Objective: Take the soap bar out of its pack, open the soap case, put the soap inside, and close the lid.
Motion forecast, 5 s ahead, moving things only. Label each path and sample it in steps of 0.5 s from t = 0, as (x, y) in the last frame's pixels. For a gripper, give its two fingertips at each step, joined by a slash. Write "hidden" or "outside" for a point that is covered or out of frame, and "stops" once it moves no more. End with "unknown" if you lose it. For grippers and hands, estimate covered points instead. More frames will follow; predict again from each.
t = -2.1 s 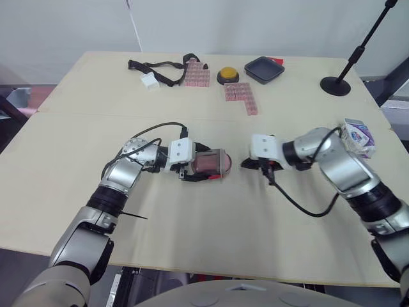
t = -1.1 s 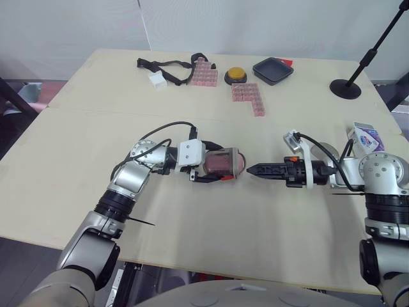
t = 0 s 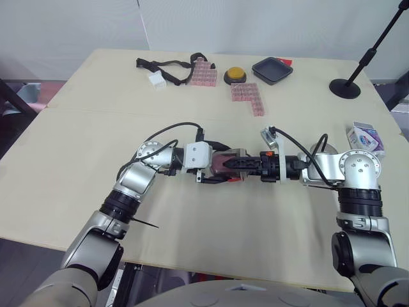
translucent gray soap case: (229, 164) (228, 163) (228, 163) (230, 161) (231, 162) (247, 161) (263, 160) (257, 161) (253, 161) stops
pink soap bar: (230, 164) (230, 162) (230, 162) (232, 160) (233, 162) (249, 160) (264, 159) (258, 159) (255, 160) stops
left gripper: (232, 150)/(230, 179) (231, 149)/(229, 178) (232, 149)/(229, 177) (232, 147)/(230, 176) (228, 147)/(229, 177) (235, 144)/(238, 173) (241, 141)/(247, 169) (249, 143)/(255, 172) (253, 145)/(260, 173) (252, 148)/(258, 172) (252, 151)/(257, 170)
right gripper: (226, 171)/(223, 164) (226, 173)/(223, 167) (227, 172)/(224, 165) (230, 171)/(228, 164) (231, 173)/(229, 167) (247, 162)/(249, 168) (263, 152)/(269, 169) (258, 152)/(263, 169) (255, 152)/(260, 170) stops

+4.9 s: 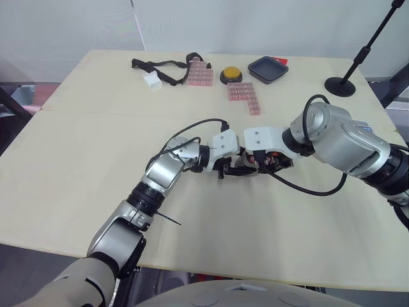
translucent gray soap case: (251, 161) (251, 162) (251, 162) (238, 166) (239, 173) (239, 174) (241, 173) (242, 173) (245, 173) stops
pink soap bar: (252, 161) (253, 161) (254, 161) (238, 162) (239, 171) (240, 174) (242, 173) (243, 172) (245, 172) stops
clear soap case lid: hidden hidden (321, 152) (321, 152) (315, 149) (317, 150) (313, 148) (313, 148) (315, 149) (316, 148) (313, 145)
left gripper: (252, 151)/(257, 170) (251, 151)/(256, 170) (249, 152)/(254, 170) (234, 154)/(239, 175) (235, 162)/(240, 184) (236, 165)/(240, 186) (238, 164)/(242, 185) (239, 163)/(243, 184) (241, 163)/(246, 184) stops
right gripper: (252, 153)/(258, 171) (255, 152)/(259, 173) (261, 151)/(262, 178) (270, 160)/(266, 190) (268, 169)/(263, 200) (300, 166)/(287, 191) (379, 177)/(351, 188) (369, 159)/(346, 174) (344, 147)/(328, 162) (323, 137)/(313, 152) (318, 136)/(311, 150)

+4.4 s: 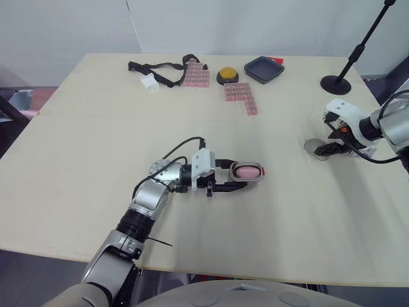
pink soap bar: (247, 172) (247, 172) (247, 172) (248, 170) (251, 165) stops
clear soap case lid: (317, 149) (314, 146) (311, 143) (282, 138) (254, 160) (252, 160) (252, 160) stops
left gripper: (243, 163)/(248, 184) (243, 163)/(248, 184) (243, 164)/(248, 184) (244, 162)/(249, 182) (247, 157)/(252, 175) stops
right gripper: (323, 137)/(314, 152) (319, 136)/(311, 151) (315, 135)/(308, 149) (283, 129)/(282, 148) (254, 148)/(258, 169) (252, 148)/(255, 169) (251, 148)/(254, 168) stops

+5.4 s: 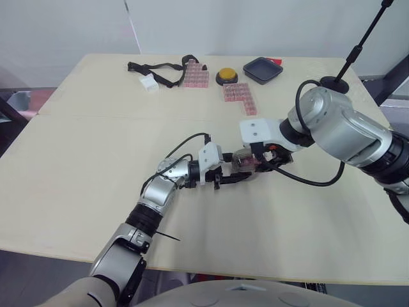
right gripper: (250, 149)/(254, 169) (270, 149)/(270, 165) (282, 159)/(281, 165) (274, 163)/(274, 165) (274, 157)/(274, 158) (255, 151)/(255, 153) (234, 149)/(234, 151) (227, 155)/(228, 157) (231, 158)/(232, 160) (236, 159)/(237, 161) (229, 156)/(229, 158)

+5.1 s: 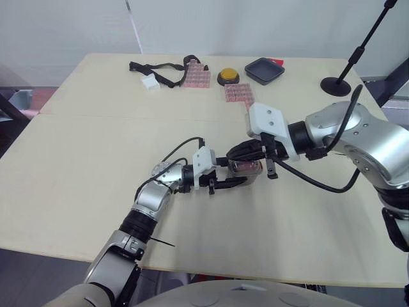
right gripper: (226, 155)/(227, 157) (227, 162)/(228, 164) (232, 162)/(232, 164) (238, 160)/(238, 163) (246, 153)/(246, 159) (254, 146)/(254, 156) (256, 143)/(256, 156) (249, 147)/(250, 162) (242, 150)/(245, 168) (240, 152)/(243, 172) (244, 152)/(247, 172)

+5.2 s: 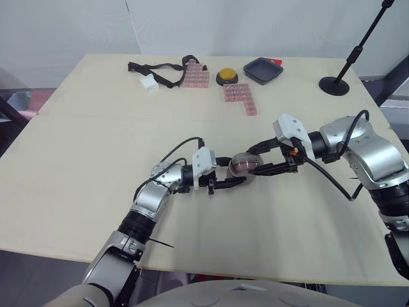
right gripper: (246, 152)/(248, 172) (244, 152)/(246, 173) (245, 152)/(247, 173) (245, 153)/(249, 182) (259, 152)/(263, 181) (271, 168)/(272, 175) (264, 175)/(264, 178) (258, 172)/(259, 174) (257, 164)/(258, 166) (257, 154)/(258, 156) (259, 149)/(259, 151)

